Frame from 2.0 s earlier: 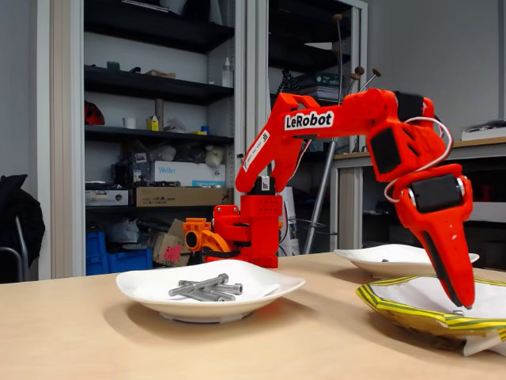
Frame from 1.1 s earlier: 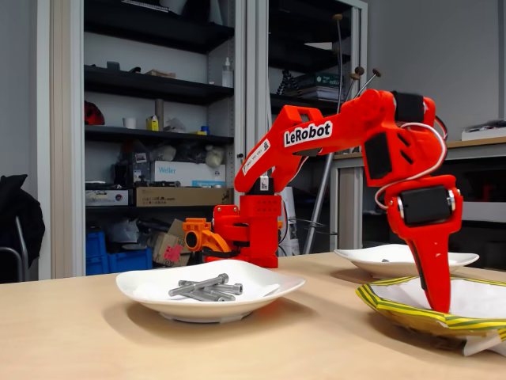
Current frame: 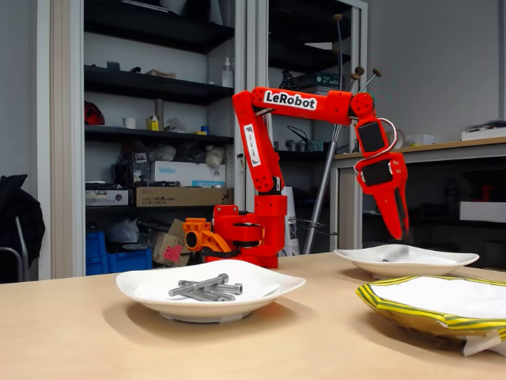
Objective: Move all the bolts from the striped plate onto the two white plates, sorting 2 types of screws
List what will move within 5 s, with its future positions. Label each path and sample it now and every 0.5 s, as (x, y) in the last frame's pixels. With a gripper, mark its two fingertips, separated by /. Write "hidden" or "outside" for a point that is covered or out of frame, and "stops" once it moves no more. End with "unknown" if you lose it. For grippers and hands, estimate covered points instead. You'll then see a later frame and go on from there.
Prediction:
short silver bolt: hidden hidden hidden hidden (412, 260) (403, 212) (403, 261) (416, 262) stops
gripper: (407, 236)/(404, 238) (442, 231)/(436, 228) (454, 304)/(446, 304) (451, 325)/(449, 326) (423, 289)/(423, 289) (409, 215)/(409, 215) (407, 243)/(404, 244) (405, 243)/(405, 243) (345, 276)/(345, 276) (313, 280)/(313, 280) (309, 279)/(309, 279)

